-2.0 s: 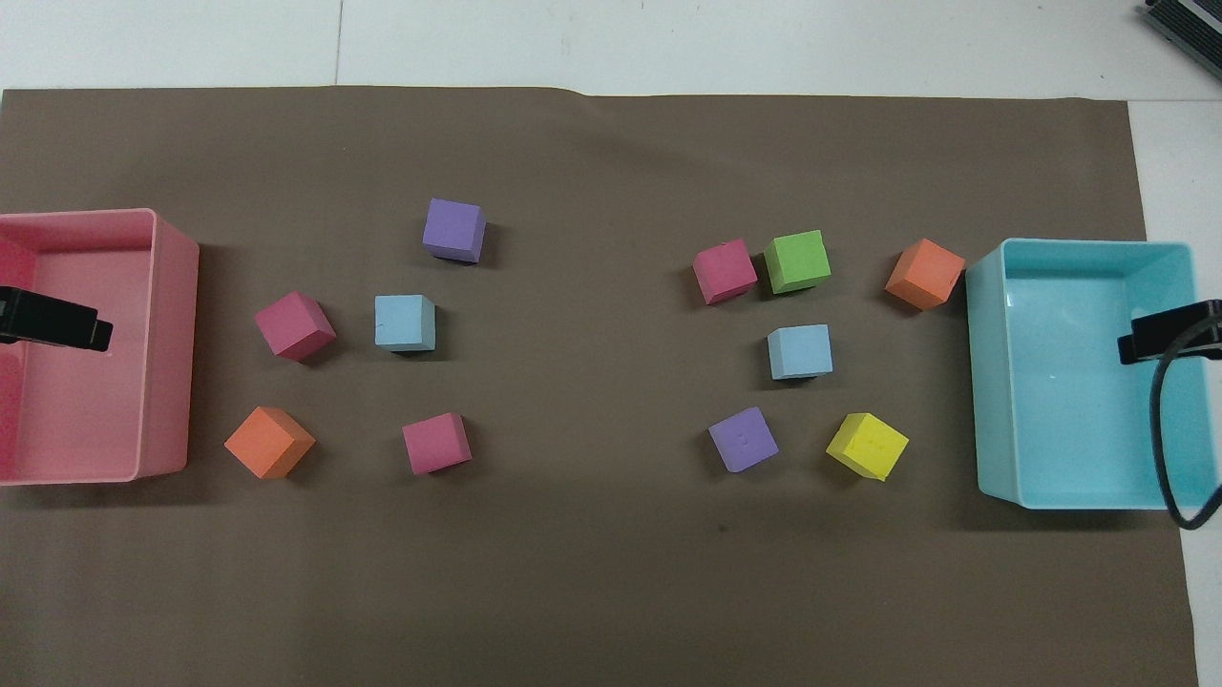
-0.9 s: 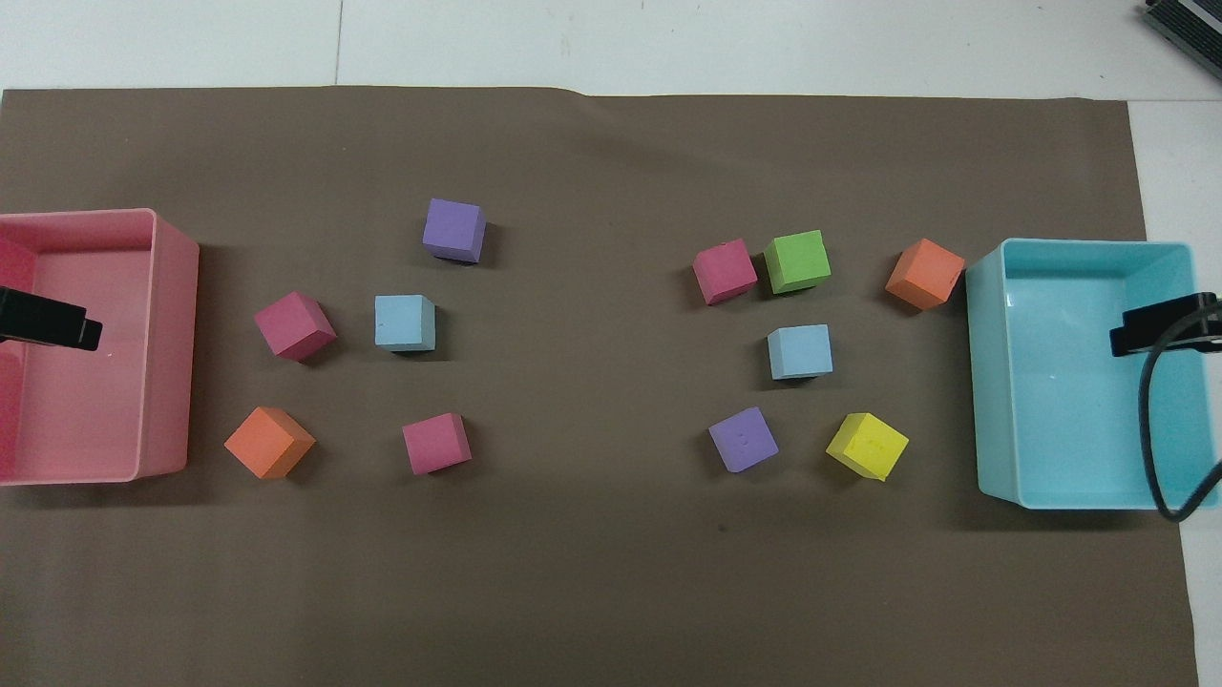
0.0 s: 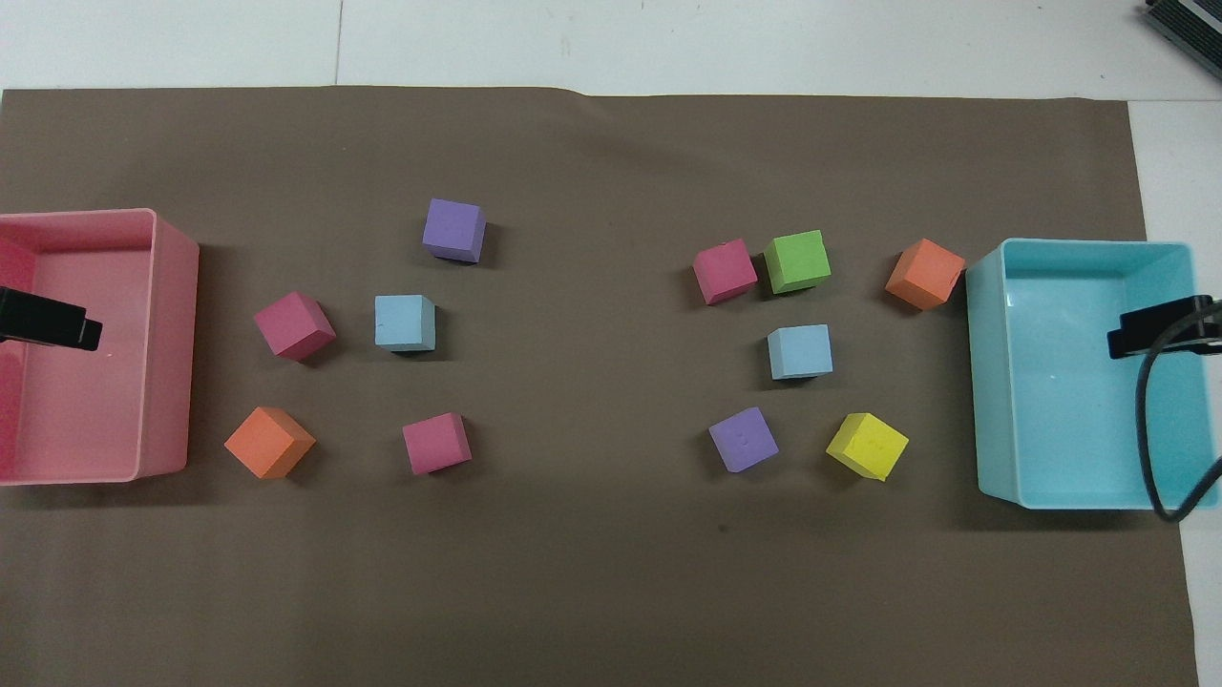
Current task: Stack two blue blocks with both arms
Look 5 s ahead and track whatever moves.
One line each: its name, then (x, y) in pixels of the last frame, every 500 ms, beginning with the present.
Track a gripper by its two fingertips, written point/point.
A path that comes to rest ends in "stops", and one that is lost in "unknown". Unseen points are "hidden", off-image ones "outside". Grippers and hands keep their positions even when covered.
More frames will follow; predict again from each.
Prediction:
robot's right gripper: outside/(1119, 344) outside/(1119, 347) (1160, 341)/(1057, 342) (982, 323)/(896, 328) (896, 320)/(821, 326) (860, 338)/(790, 345) (829, 346)/(763, 357) (835, 345)/(769, 359) (837, 340)/(771, 354) (836, 350)/(770, 362) (836, 354)/(773, 364)

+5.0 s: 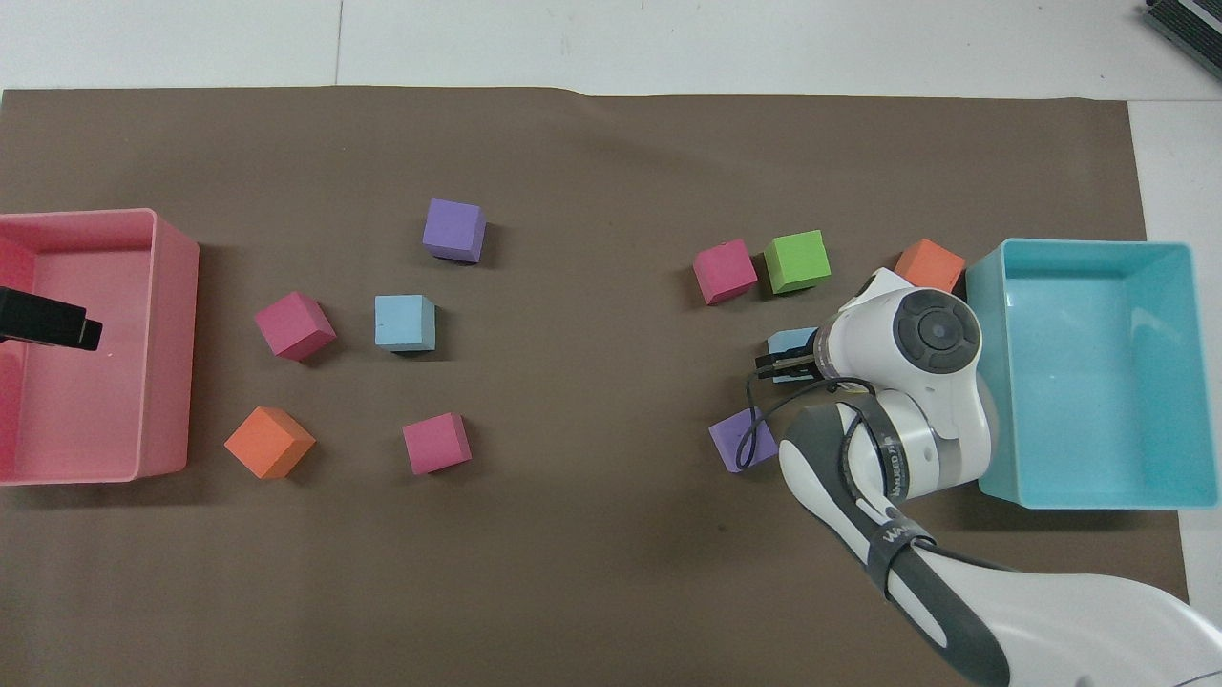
light blue block: (800, 351) (802, 348) (805, 324) (741, 309) hidden hidden hidden hidden hidden (592, 345) (592, 345)
robot's left gripper: (86, 335)/outside (86, 335)/outside (86, 335)/outside (86, 335)/outside (86, 335)/outside (86, 335)/outside (86, 335)/outside (86, 335)/outside (86, 334)/outside (85, 328)/outside (99, 314)/outside
robot's right gripper: (836, 354)/(773, 364) (819, 358)/(777, 362) (826, 326)/(782, 331) (779, 310)/(732, 317) (656, 329)/(611, 333) (614, 343)/(570, 347) (602, 347)/(560, 351) (606, 354)/(564, 356) (609, 353)/(563, 356) (646, 327)/(575, 327) (692, 318)/(618, 316)

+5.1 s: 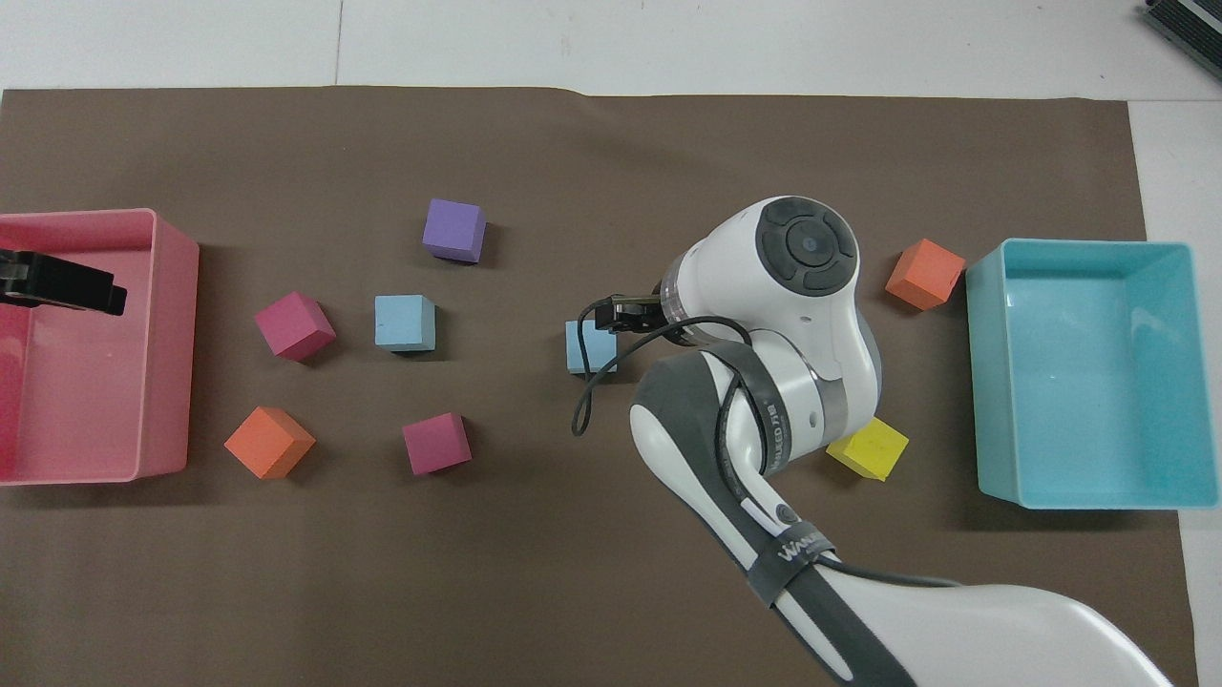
light blue block: (405, 322) (405, 322) (405, 322) (405, 322) (405, 322) (405, 322) (405, 322) (403, 322) (398, 313) (436, 301) (506, 298)
robot's left gripper: (113, 299)/(2, 288) (248, 259)/(151, 249) (346, 283)/(264, 279) (398, 301)/(324, 299) (423, 303)/(353, 302) (435, 314)/(368, 312) (434, 324)/(368, 322) (424, 326)/(383, 325) (420, 316)/(379, 315) (451, 301)/(405, 302) (535, 292)/(489, 293)
robot's right gripper: (687, 325)/(616, 323) (693, 326)/(636, 329) (671, 338)/(653, 340) (658, 338)/(658, 338) (648, 333)/(648, 333) (644, 336)/(644, 335) (638, 345)/(638, 345) stops

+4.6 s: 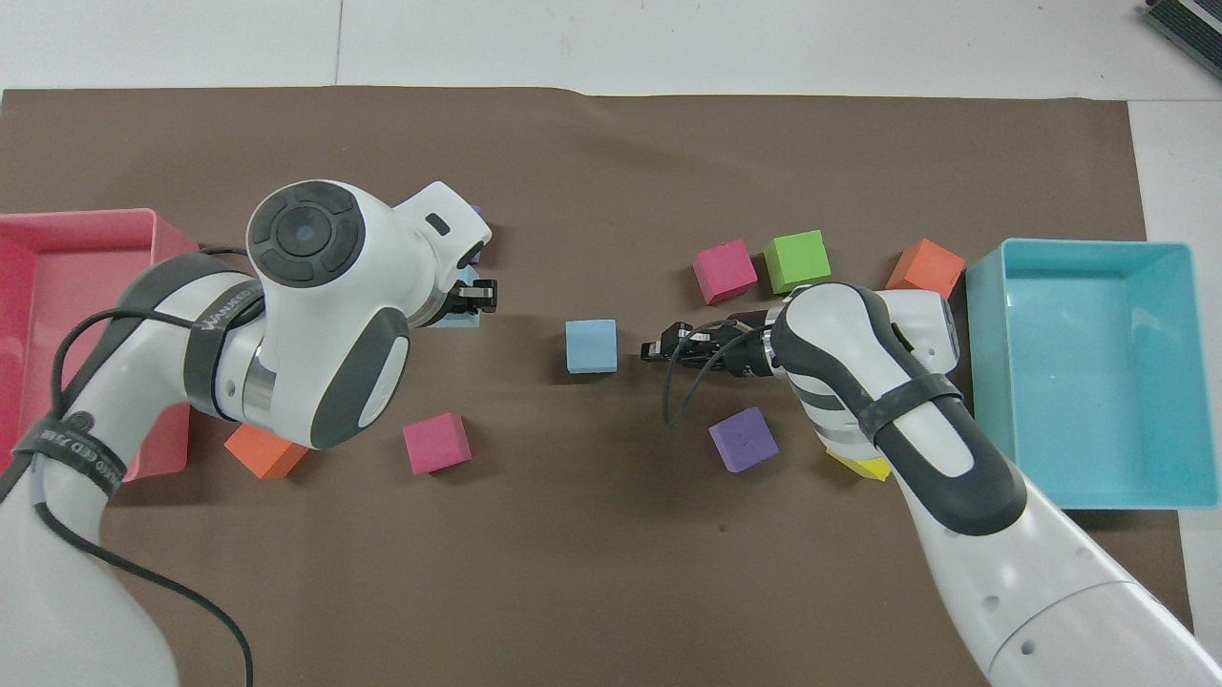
light blue block: (449, 298) (527, 299) (584, 317) hidden hidden hidden hidden hidden hidden (590, 338) (590, 338)
robot's left gripper: (473, 300)/(427, 300) (554, 303)/(509, 305) (600, 324)/(555, 326) (614, 335)/(570, 337) (613, 338)/(570, 343) (613, 341)/(570, 345) (613, 341)/(570, 345) (627, 343)/(557, 350) (625, 332)/(550, 339) (516, 332)/(435, 336) (334, 326)/(243, 321)
robot's right gripper: (643, 352)/(643, 352) (640, 354)/(640, 354) (640, 354)/(640, 354) (640, 354)/(640, 354) (640, 354)/(640, 354) (641, 354)/(640, 354) (641, 353)/(640, 353) (641, 353)/(640, 353) (642, 352)/(641, 352) (646, 346)/(645, 345) (679, 348)/(672, 347)

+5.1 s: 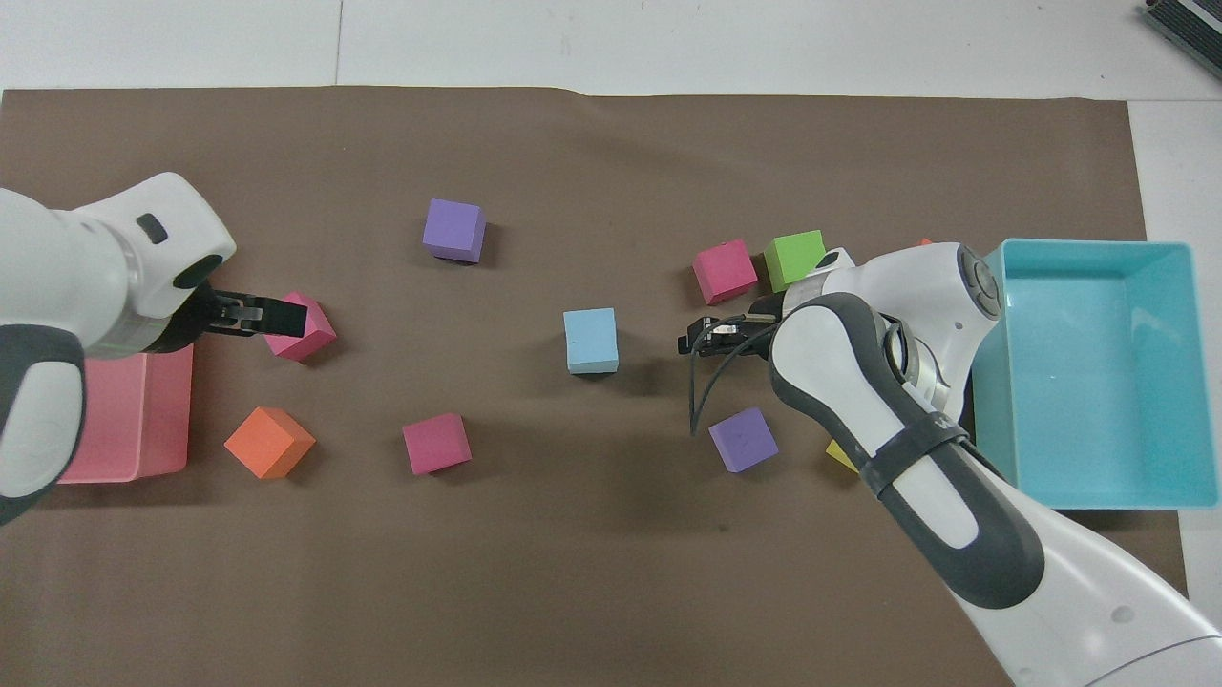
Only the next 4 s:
robot's left gripper: (295, 320)/(201, 313) (190, 300)/(82, 288) (179, 293)/(70, 282) (140, 298)/(30, 292) (145, 306)/(35, 300) (147, 312)/(36, 305) (139, 337)/(27, 330) stops
robot's right gripper: (698, 347)/(681, 345) (812, 326)/(760, 330) (917, 338)/(844, 337) (1037, 350)/(960, 333) (1147, 351)/(1060, 329) outside/(1120, 309) outside/(1126, 321) outside/(1117, 348) outside/(1120, 349)

